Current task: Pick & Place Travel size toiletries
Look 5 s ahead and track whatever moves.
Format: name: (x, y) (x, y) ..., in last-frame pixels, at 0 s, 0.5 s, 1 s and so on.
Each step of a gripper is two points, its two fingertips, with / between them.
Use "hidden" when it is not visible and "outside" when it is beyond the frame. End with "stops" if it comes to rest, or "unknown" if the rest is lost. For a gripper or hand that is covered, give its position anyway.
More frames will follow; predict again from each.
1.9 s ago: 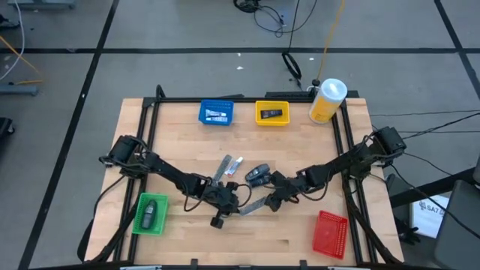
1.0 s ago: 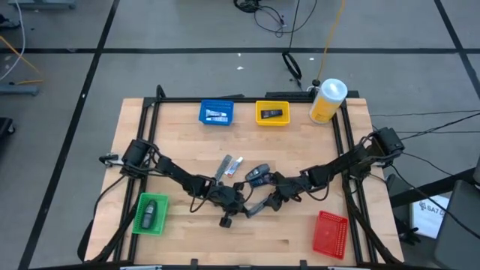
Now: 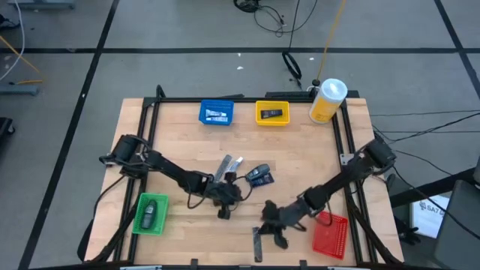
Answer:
comb in clear wrapper: (257, 245) hidden hidden hidden hidden (243, 201) (245, 201) stops
robot's left gripper: (243, 199)/(243, 199) (236, 191)/(236, 191) (239, 202)/(239, 202) (247, 199)/(247, 200) (232, 199)/(231, 200) (225, 198)/(225, 199) (228, 197)/(227, 197) (219, 186)/(219, 186) (224, 201)/(224, 202) (231, 204)/(231, 205) (234, 206)/(234, 207)
robot's right gripper: (258, 235)/(258, 235) (249, 223)/(249, 223) (247, 209)/(247, 208) (239, 211)/(239, 211) (252, 205)/(252, 205) (259, 205)/(263, 200) (258, 202)/(263, 196) stops

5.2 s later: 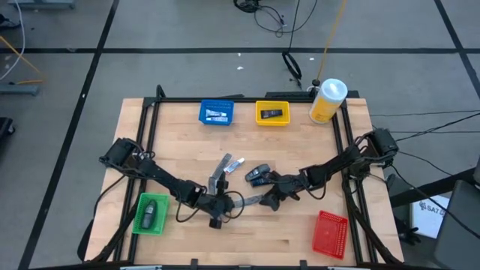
comb in clear wrapper: (249, 201) (250, 201) (252, 201) (255, 201) (256, 200) (305, 222) (320, 231) (323, 235) (324, 235) (326, 231) (327, 230)
robot's left gripper: (234, 206)/(234, 207) (235, 207)/(235, 207) (241, 208)/(241, 208) (242, 207)/(241, 208) (232, 203)/(232, 203) (230, 197)/(230, 198) (230, 197)/(230, 198) (230, 197)/(230, 198) (230, 197)/(230, 198) (232, 196)/(232, 197) (227, 192)/(227, 193)
robot's right gripper: (258, 202)/(262, 197) (262, 198)/(268, 195) (259, 201)/(265, 197) (259, 197)/(262, 194) (256, 196)/(256, 196) (310, 221)/(310, 220) (334, 234)/(334, 234) (330, 241)/(334, 239) (329, 228)/(333, 226) (326, 220)/(326, 219) (299, 211)/(299, 211)

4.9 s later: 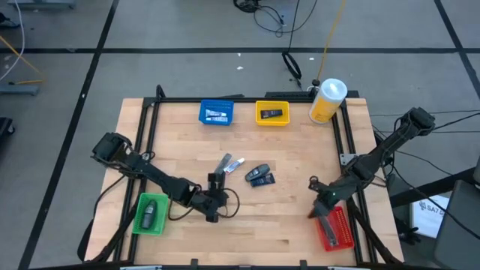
comb in clear wrapper: (222, 167) (222, 167) (221, 166) (220, 165) (217, 162) (215, 158) (215, 158) (215, 158) hidden (215, 158) (215, 158)
small white toothpaste tube: (234, 166) (234, 166) (234, 166) (234, 165) (232, 158) (223, 124) (219, 116) hidden (217, 115) stops
robot's left gripper: (230, 196)/(230, 197) (222, 182)/(222, 183) (227, 149)/(227, 150) (237, 157)/(238, 165) (237, 160)/(237, 162) (226, 124)/(226, 125) (219, 112)/(221, 115) (232, 126)/(233, 133) (246, 159)/(247, 166) (243, 169)/(244, 176) (243, 161)/(246, 173)
robot's right gripper: (310, 218)/(310, 218) (269, 188)/(269, 187) (259, 162)/(261, 157) (255, 156)/(260, 145) (256, 156)/(260, 146) (257, 155)/(261, 146) (257, 155)/(261, 146) (262, 168)/(262, 157) (264, 177)/(260, 164) (258, 181)/(255, 171) (253, 176)/(252, 166)

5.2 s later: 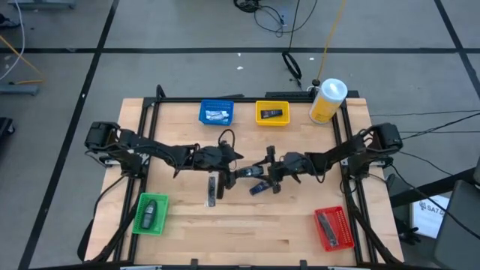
dark gray toiletry bottle: (250, 172) (251, 174) (251, 176) (251, 176) (222, 185) (174, 200) hidden hidden hidden hidden hidden
robot's left gripper: (245, 158)/(248, 173) (253, 165)/(256, 180) (254, 175)/(255, 184) (254, 178)/(255, 187) (239, 176)/(240, 185) (180, 192)/(185, 200) (146, 213)/(156, 216) (151, 210)/(161, 212) (148, 210)/(160, 213) (142, 208)/(156, 211) (156, 203)/(159, 203)
robot's right gripper: (253, 175)/(252, 165) (253, 177)/(252, 167) (253, 178)/(252, 168) (253, 179)/(252, 168) (260, 181)/(263, 165) (266, 182)/(269, 168) (264, 187)/(266, 173) stops

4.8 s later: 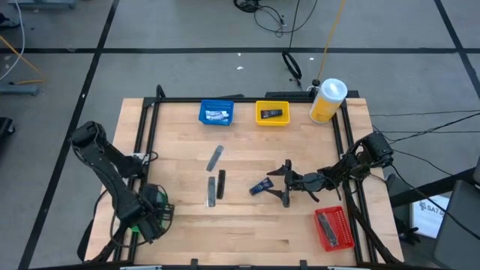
dark blue tube: (261, 187) (261, 187) (261, 187) (261, 187) (261, 185) (261, 180) (262, 175) (273, 139) (275, 111) hidden hidden
robot's left gripper: (147, 207)/(156, 209) (152, 205)/(153, 205) (173, 192)/(174, 192) (211, 174)/(212, 175) (249, 174)/(249, 175) (249, 170)/(250, 171) (235, 166)/(236, 166) (235, 157)/(236, 158) (238, 149)/(239, 150) (233, 146)/(234, 147) (233, 148)/(233, 149)
robot's right gripper: (264, 189)/(266, 175) (264, 189)/(266, 175) (264, 188)/(266, 174) (262, 203)/(257, 187) (261, 190)/(259, 175) (261, 190)/(259, 179) (262, 178)/(261, 171) (279, 140)/(281, 135) (274, 113)/(277, 107) (274, 117)/(274, 112) (272, 116)/(273, 110)

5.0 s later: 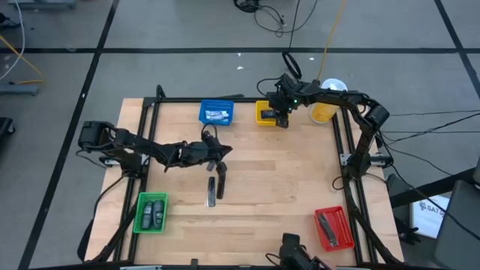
black comb: (221, 184) (221, 184) (221, 184) (221, 184) (224, 186) (238, 197) (247, 199) (255, 200) (261, 201) (261, 200) (263, 194)
robot's left gripper: (233, 148)/(233, 149) (229, 155)/(229, 156) (208, 167)/(208, 169) (211, 175)/(211, 176) (226, 186)/(226, 187) (249, 204)/(249, 205) (236, 179)/(237, 180) (232, 196)/(233, 197) (247, 209)/(247, 211) (256, 215)/(256, 216) (254, 206)/(254, 207)
robot's right gripper: (272, 116)/(273, 110) (270, 110)/(273, 101) (255, 172)/(255, 164) (243, 198)/(243, 191) (244, 201)/(244, 194) (254, 208)/(254, 201) (244, 217)/(243, 212) (255, 204)/(255, 202) (271, 194)/(273, 189) (268, 190)/(269, 181) (269, 191)/(271, 182)

